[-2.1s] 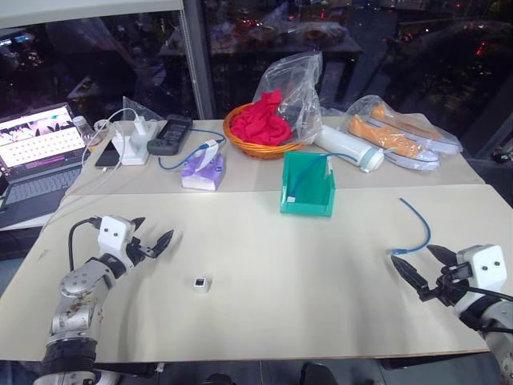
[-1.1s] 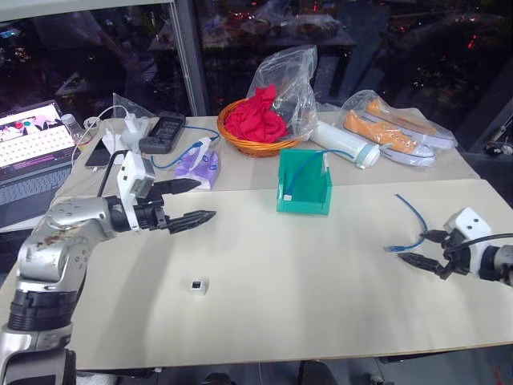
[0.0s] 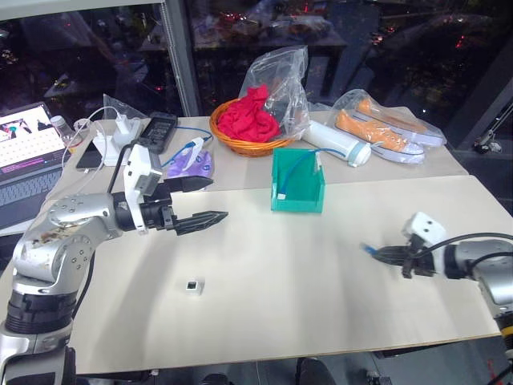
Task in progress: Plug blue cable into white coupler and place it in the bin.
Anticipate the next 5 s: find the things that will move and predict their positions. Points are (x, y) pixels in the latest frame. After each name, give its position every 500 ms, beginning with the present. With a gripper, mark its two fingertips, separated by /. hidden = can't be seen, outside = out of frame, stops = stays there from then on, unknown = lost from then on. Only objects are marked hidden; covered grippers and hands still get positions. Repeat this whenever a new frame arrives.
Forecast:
blue network cable: (401, 239) (338, 246) (318, 249) (322, 250) (322, 251) (358, 228) (363, 211) (355, 218) (353, 216) (350, 211) (346, 212)
small white coupler: (193, 288) (197, 287) (198, 285) (200, 283) hidden (222, 286) (219, 289) (219, 289) (218, 289) stops
left gripper: (214, 181)/(228, 213) (258, 212)/(264, 248) (278, 235)/(280, 271) (284, 256)/(286, 292) (289, 265)/(290, 272) (326, 241)/(327, 247) (331, 227)/(332, 232) (323, 232)/(324, 238) (307, 222)/(312, 231) (225, 184)/(242, 209) (222, 222)/(232, 243)
right gripper: (374, 251)/(372, 256) (312, 262)/(311, 278) (307, 253)/(301, 278) (337, 231)/(321, 260) (347, 232)/(329, 261) (352, 267)/(335, 282) (315, 238)/(312, 241) (319, 218)/(323, 229) (324, 224)/(327, 231) (322, 218)/(325, 225) (319, 219)/(322, 226)

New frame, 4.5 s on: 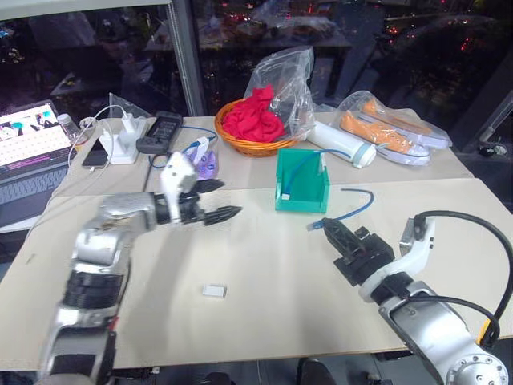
blue network cable: (350, 211) (346, 212) (343, 214) (343, 214) (354, 210) (363, 207) stops
small white coupler: (214, 291) (214, 288) (214, 284) (239, 255) (288, 223) (274, 249) (243, 253) (229, 261) stops
left gripper: (225, 184)/(242, 209) (222, 222)/(232, 243) (218, 261)/(221, 277) (241, 249)/(244, 261) (289, 219)/(294, 230) (275, 244)/(279, 254) (244, 248)/(246, 259) (233, 252)/(233, 271) (236, 250)/(234, 275) (240, 248)/(236, 279) (236, 243)/(229, 271)
right gripper: (322, 218)/(325, 225) (319, 219)/(322, 226) (316, 220)/(319, 227) (316, 219)/(319, 226) (326, 216)/(328, 223) (333, 213)/(335, 220) stops

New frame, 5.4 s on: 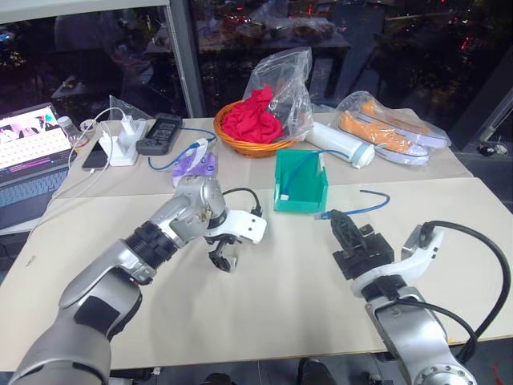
blue network cable: (363, 208) (362, 208) (361, 206) (365, 208) (365, 208) (364, 209) (364, 210) (363, 211) (357, 213) (358, 222) (365, 232)
small white coupler: (229, 262) (231, 255) (270, 249) (315, 239) (294, 251) (290, 251) (286, 251) (282, 251) (285, 251) stops
left gripper: (240, 244)/(230, 271) (240, 247)/(232, 268) (273, 244)/(271, 257) (320, 236)/(322, 245) (297, 247)/(301, 257) (283, 244)/(289, 258) (265, 240)/(274, 260) (248, 237)/(259, 261) (261, 244)/(281, 262) (273, 245)/(294, 259) (283, 247)/(300, 262)
right gripper: (332, 210)/(333, 217) (330, 209)/(331, 216) (329, 209)/(330, 216) (333, 209)/(334, 217) (335, 209)/(335, 217) (334, 211)/(335, 217) (334, 211)/(335, 218) (333, 212)/(334, 219) (329, 216)/(330, 222) (329, 226)/(330, 232) (335, 236)/(336, 243)

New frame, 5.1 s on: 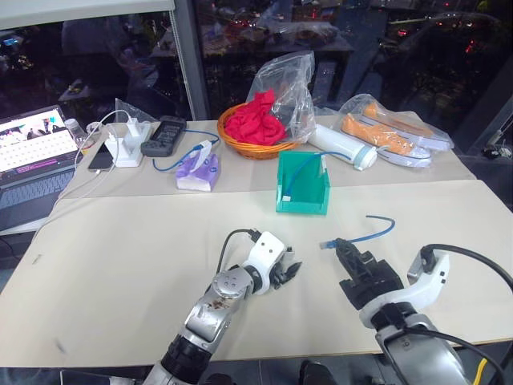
blue network cable: (366, 234) (371, 238) (374, 226) (376, 224) (375, 223) (363, 220) (352, 218) (350, 218) (355, 223) (356, 224) (342, 232)
small white coupler: (289, 253) (289, 249) (291, 276) (290, 277) (290, 279) (289, 278) (288, 276) (289, 277) (286, 273) (281, 266) (282, 267)
left gripper: (285, 248)/(301, 262) (287, 247)/(299, 256) (299, 277)/(295, 290) (298, 275)/(291, 291) (295, 273)/(288, 294) (278, 271)/(280, 295) (260, 269)/(272, 296) (266, 268)/(284, 295) (280, 265)/(297, 287) (280, 261)/(292, 272) (281, 261)/(292, 274)
right gripper: (336, 238)/(337, 245) (341, 241)/(341, 248) (341, 228)/(342, 235) (342, 225)/(343, 233) (341, 224)/(342, 231) (332, 222)/(333, 229) (323, 219)/(324, 226) (320, 222)/(322, 228) (325, 226)/(327, 233) (326, 228)/(328, 235) (315, 239)/(317, 245)

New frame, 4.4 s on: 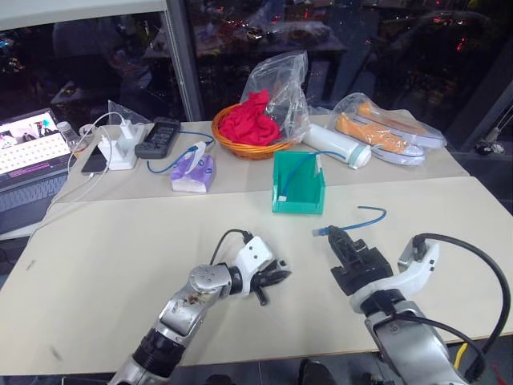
blue network cable: (358, 223) (345, 230) (331, 238) (321, 244) (319, 244) (318, 244) (317, 244) stops
left gripper: (280, 261)/(292, 272) (281, 261)/(292, 273) (282, 262)/(293, 275) (283, 262)/(293, 276) (283, 263)/(292, 277) (282, 264)/(291, 278) (282, 265)/(290, 279) stops
right gripper: (329, 226)/(330, 233) (317, 237)/(319, 243) (306, 248)/(309, 254) (297, 257)/(300, 263) (296, 258)/(299, 263) (296, 258)/(297, 264) (295, 258)/(297, 264) (294, 257)/(296, 263) (291, 258)/(293, 263) (293, 260)/(294, 265) (294, 261)/(295, 267)

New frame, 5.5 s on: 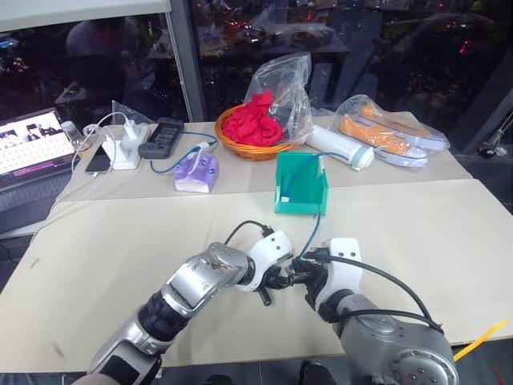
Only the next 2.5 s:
blue network cable: (309, 242) (318, 245) (337, 239) (345, 142) (308, 150) (310, 144)
small white coupler: (284, 273) (295, 275) (308, 271) (324, 180) (302, 172) (293, 177)
left gripper: (283, 268)/(292, 282) (283, 271)/(290, 292) (270, 270)/(277, 306) (241, 211)/(259, 232) (241, 206)/(263, 224) (233, 190)/(257, 207)
right gripper: (293, 260)/(294, 265) (305, 263)/(304, 269) (321, 258)/(319, 264) (335, 161)/(332, 167) (315, 146)/(309, 151) (368, 158)/(334, 169)

